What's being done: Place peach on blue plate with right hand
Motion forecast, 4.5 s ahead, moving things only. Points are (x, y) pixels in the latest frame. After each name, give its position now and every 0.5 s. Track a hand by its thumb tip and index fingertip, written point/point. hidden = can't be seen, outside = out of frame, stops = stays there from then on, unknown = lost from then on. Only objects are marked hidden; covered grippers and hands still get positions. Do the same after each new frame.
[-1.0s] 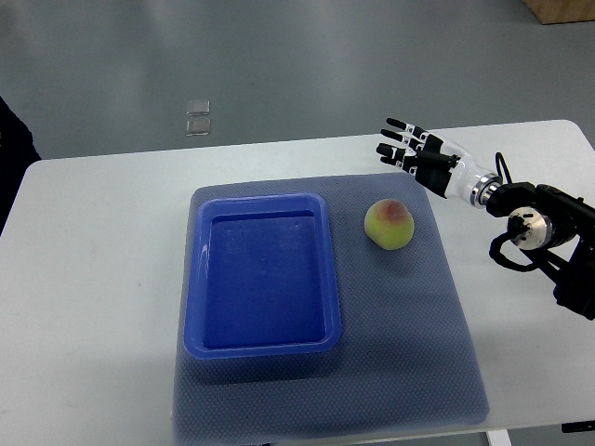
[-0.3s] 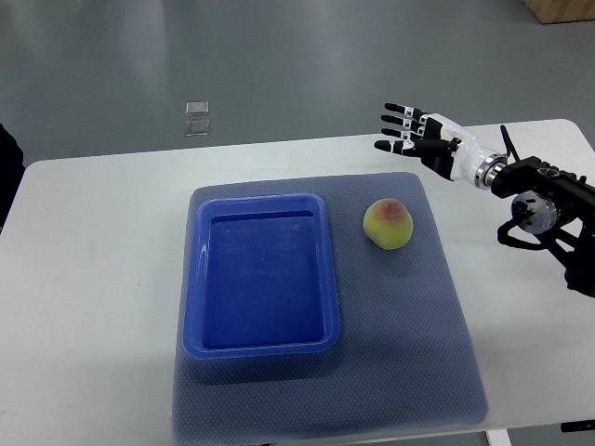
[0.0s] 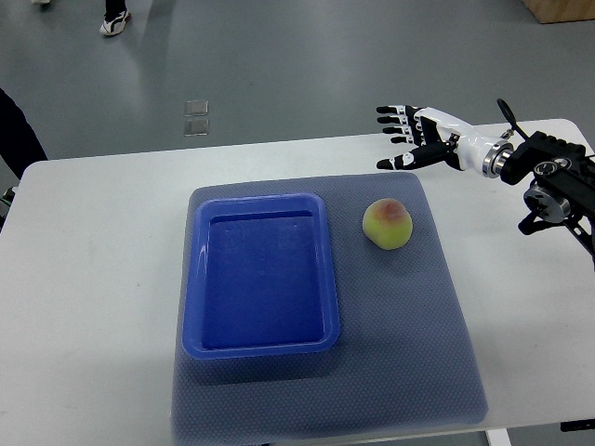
yellow-red peach: (389, 224) (389, 224) (389, 224) (389, 225) (340, 228) (277, 232) (258, 256) (258, 265) stops
white and black robot hand: (378, 165)/(377, 110) (395, 218)/(358, 163) (401, 247)/(355, 199) (404, 249)/(363, 208) (357, 252)/(313, 214) (297, 257)/(248, 220) (279, 277)/(228, 246) (276, 269)/(217, 228) (289, 213)/(259, 161) (325, 162)/(325, 122)

